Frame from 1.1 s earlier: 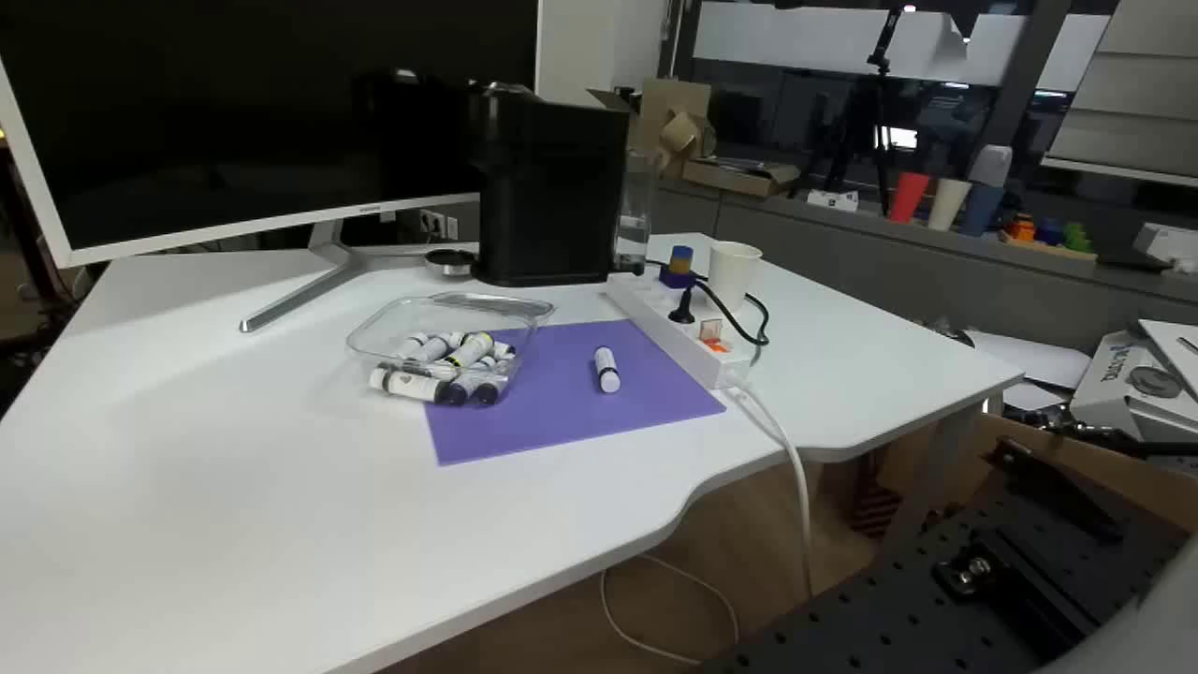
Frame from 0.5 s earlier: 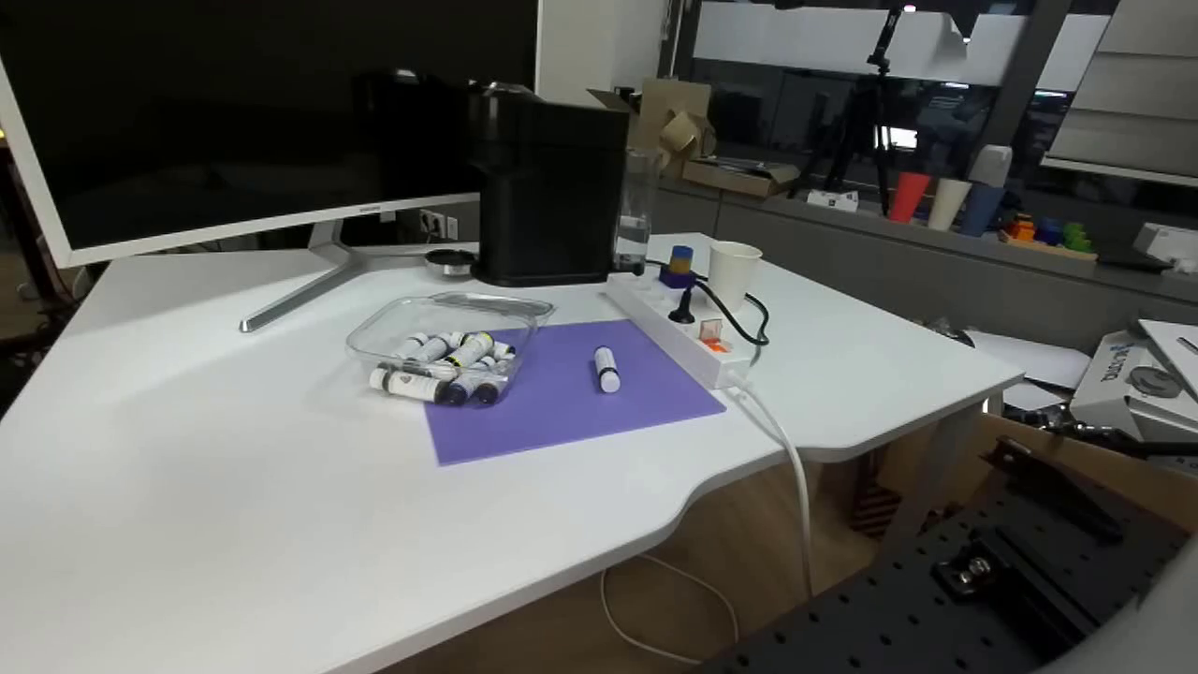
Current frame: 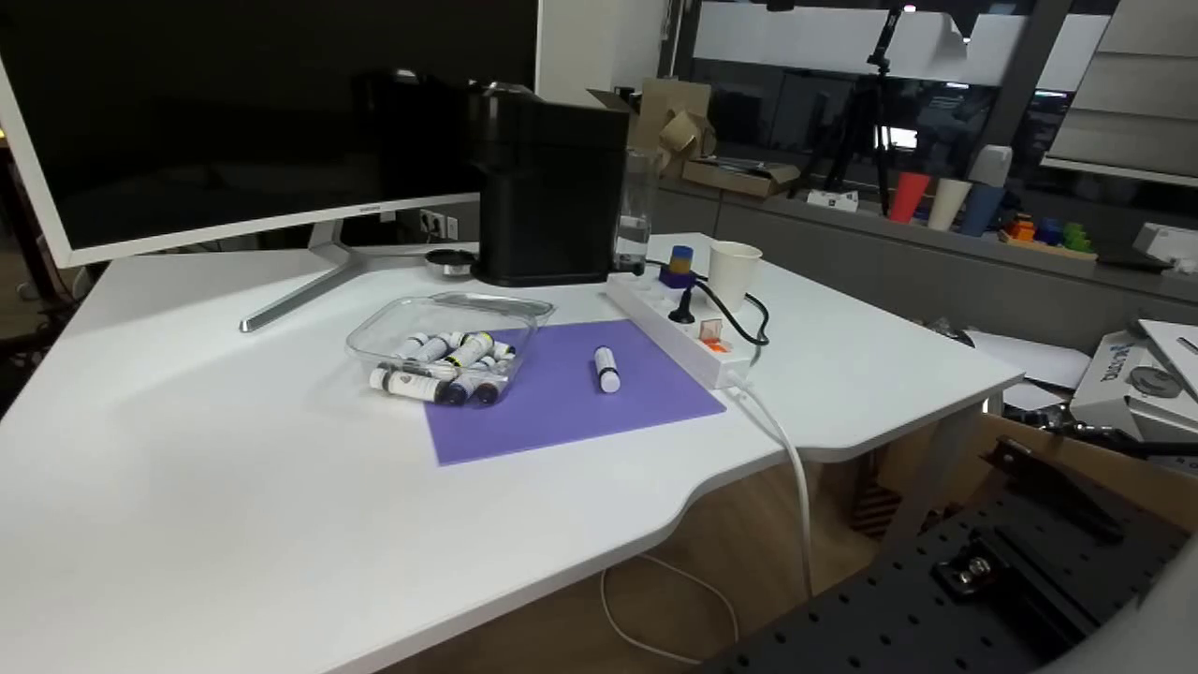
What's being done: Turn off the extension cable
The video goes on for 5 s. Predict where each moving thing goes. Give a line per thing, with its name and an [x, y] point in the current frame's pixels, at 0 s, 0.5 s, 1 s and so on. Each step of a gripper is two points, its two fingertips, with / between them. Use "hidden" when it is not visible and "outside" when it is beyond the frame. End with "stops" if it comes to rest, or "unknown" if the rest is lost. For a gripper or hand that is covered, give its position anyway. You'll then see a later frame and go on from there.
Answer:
black robot gripper: outside [711, 113]/[799, 116] [740, 220]/[812, 217] [736, 263]/[792, 259] [732, 306]/[772, 301] [726, 331]/[746, 329] [720, 334]/[728, 334] [721, 340]/[728, 340] [720, 345]/[727, 345] [714, 347]/[722, 347] [709, 348]/[717, 348]

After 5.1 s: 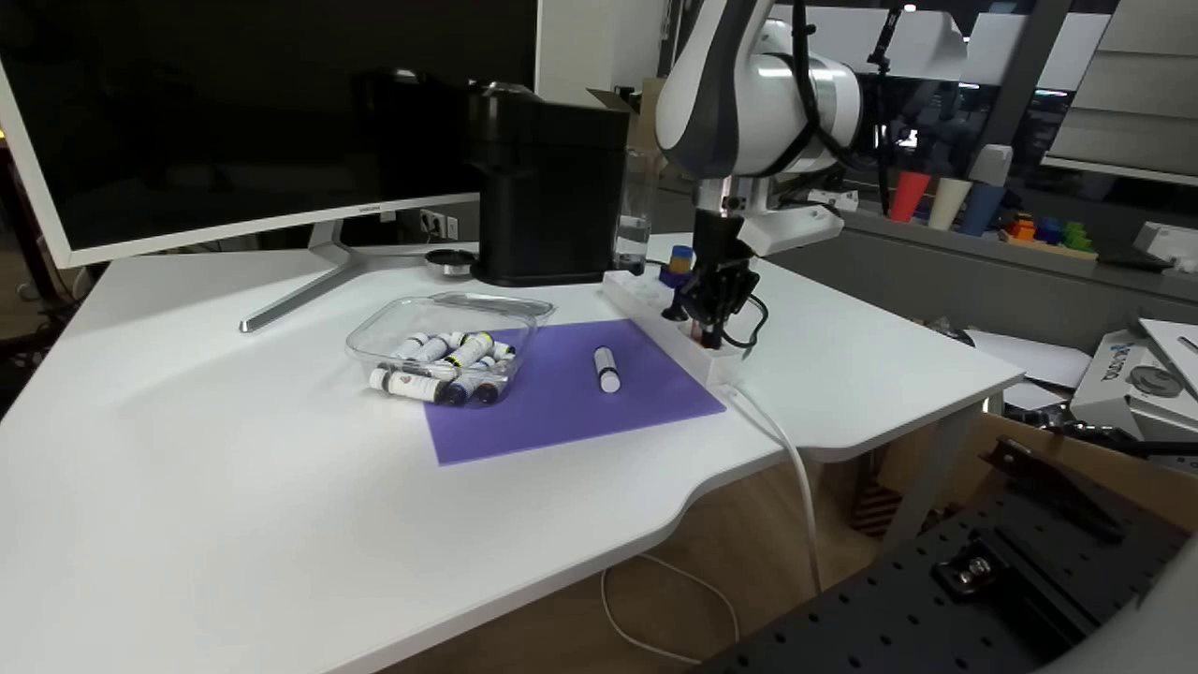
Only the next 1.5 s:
black robot gripper: [708, 348]/[715, 348] [705, 348]/[715, 348] [698, 337]/[708, 337] [685, 268]/[694, 268]

